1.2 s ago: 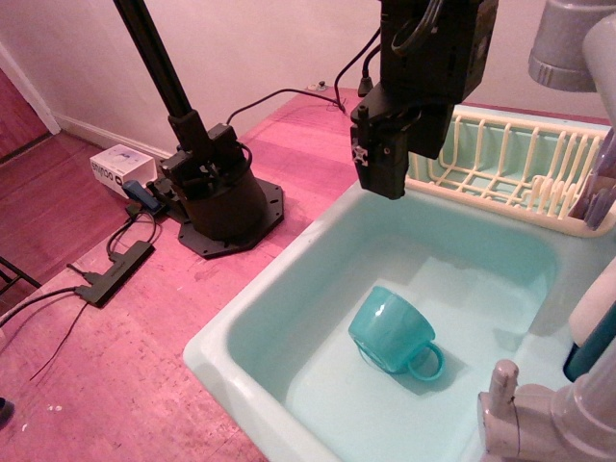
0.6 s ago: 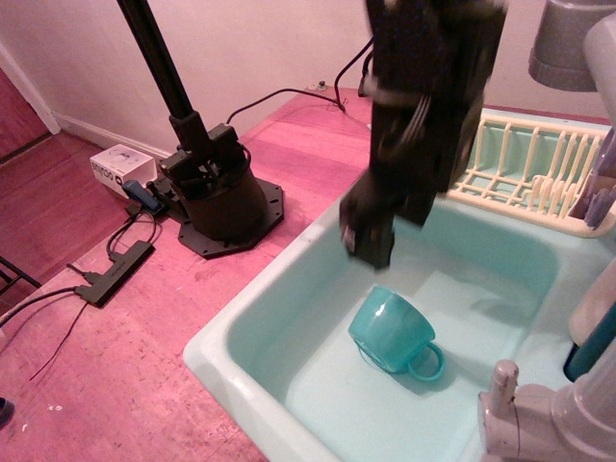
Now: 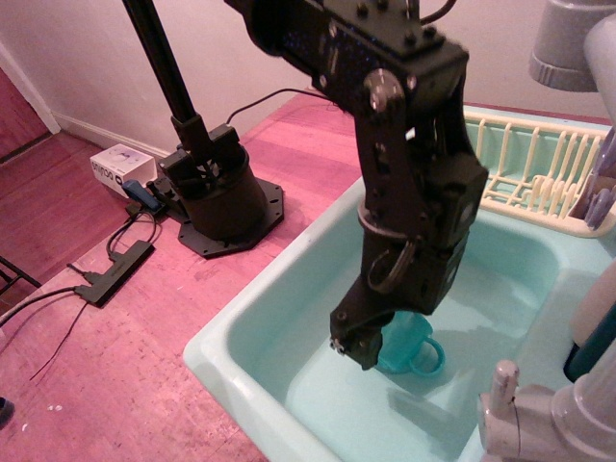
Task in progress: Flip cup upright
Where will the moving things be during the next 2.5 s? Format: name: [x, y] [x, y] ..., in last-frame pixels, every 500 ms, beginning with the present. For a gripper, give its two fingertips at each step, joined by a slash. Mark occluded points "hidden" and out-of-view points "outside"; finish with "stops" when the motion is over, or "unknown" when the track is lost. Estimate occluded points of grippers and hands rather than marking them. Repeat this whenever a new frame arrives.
teal plastic cup: [395, 330] [394, 328] [391, 316] [390, 311] stops
black robot gripper: [368, 368]/[407, 317] [368, 373]/[404, 324] [346, 330]/[392, 288] [308, 308]/[360, 267] [293, 316]/[346, 274] [287, 325]/[341, 283]

